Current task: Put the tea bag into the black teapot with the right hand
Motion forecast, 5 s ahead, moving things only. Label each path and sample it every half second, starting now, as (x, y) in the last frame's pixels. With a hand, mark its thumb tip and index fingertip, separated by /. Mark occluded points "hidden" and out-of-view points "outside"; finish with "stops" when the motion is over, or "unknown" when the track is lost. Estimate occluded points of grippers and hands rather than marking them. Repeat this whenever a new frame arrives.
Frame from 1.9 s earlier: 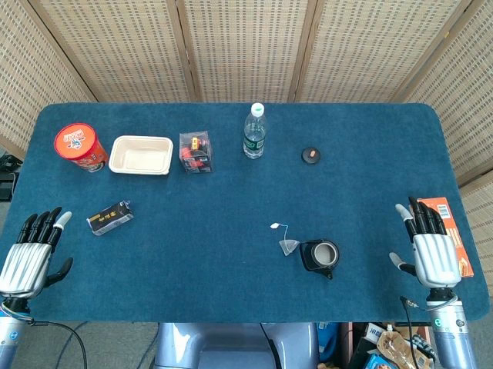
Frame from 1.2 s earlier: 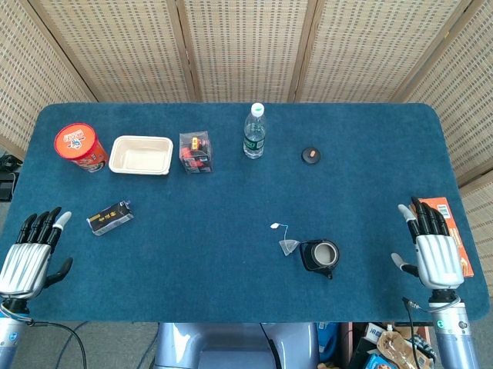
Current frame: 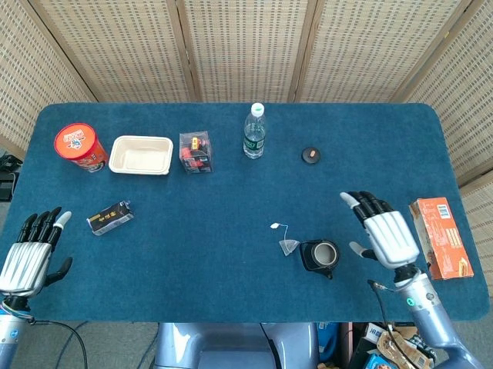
left robot hand: (71, 258)/(70, 212) (69, 253)/(69, 207) stops
right robot hand: (350, 244)/(341, 194) (302, 238)/(279, 196) (289, 231)/(273, 205) (282, 228)/(270, 213) (278, 228)/(270, 218) (276, 228)/(270, 221) stops

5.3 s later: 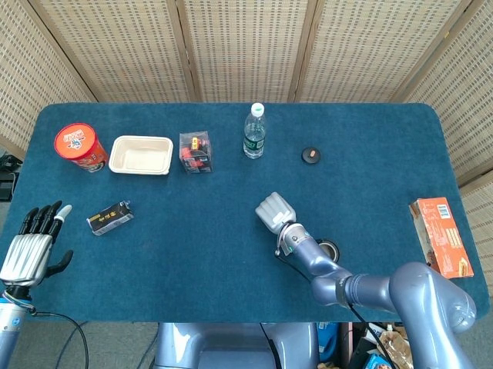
pyramid tea bag: (289, 246) (289, 246) (289, 246) (289, 246) (289, 246) (289, 246) (289, 246) (289, 246) (289, 246) (290, 243) (294, 234)
right robot hand: (277, 227)/(273, 223) (278, 227)/(274, 223) (277, 227)/(273, 223) (276, 228)/(272, 224) (275, 227)/(273, 224) (275, 226)/(274, 224) (276, 226)/(275, 224) (279, 224)/(278, 223) (286, 224)/(285, 222) (297, 224)/(294, 221) (308, 222)/(305, 218)

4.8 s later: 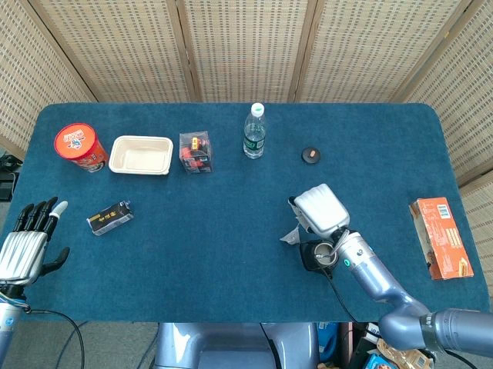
pyramid tea bag: (292, 237) (297, 230) (310, 225) (320, 232) (326, 231) (334, 237) (337, 237) (345, 251) (340, 250) (334, 253) (326, 251)
right robot hand: (306, 224)/(303, 220) (311, 219)/(308, 215) (322, 215)/(320, 211) (334, 215)/(333, 212) (344, 219)/(343, 216) (354, 223)/(354, 220) (354, 233)/(353, 230) (354, 237)/(354, 234) (352, 238)/(352, 235) (347, 239)/(347, 236) (338, 241)/(338, 238)

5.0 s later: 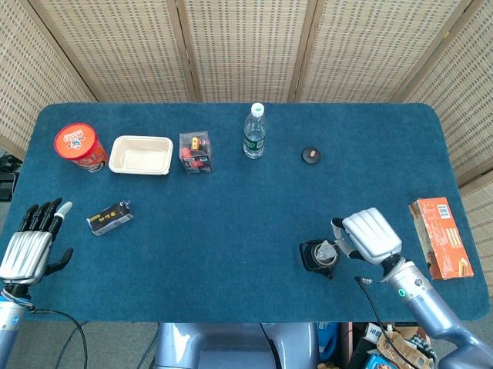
right robot hand: (338, 241)/(338, 238) (335, 241)/(334, 238) (331, 248)/(320, 221) (334, 249)/(326, 237) (339, 257)/(333, 243) (338, 260)/(331, 248) (334, 260)/(326, 250) stops

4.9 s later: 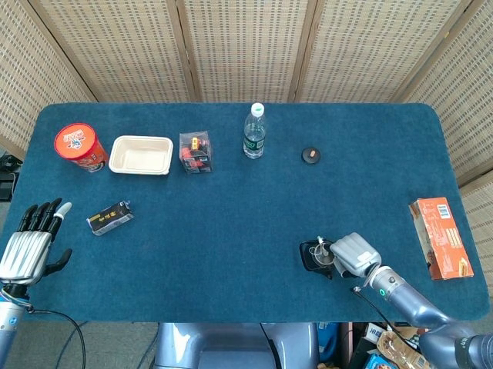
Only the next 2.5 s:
right robot hand: (334, 260)/(327, 252) (334, 261)/(326, 253) (337, 246)/(325, 238) (343, 233)/(331, 218) (350, 227)/(341, 202) (355, 229)/(352, 197)

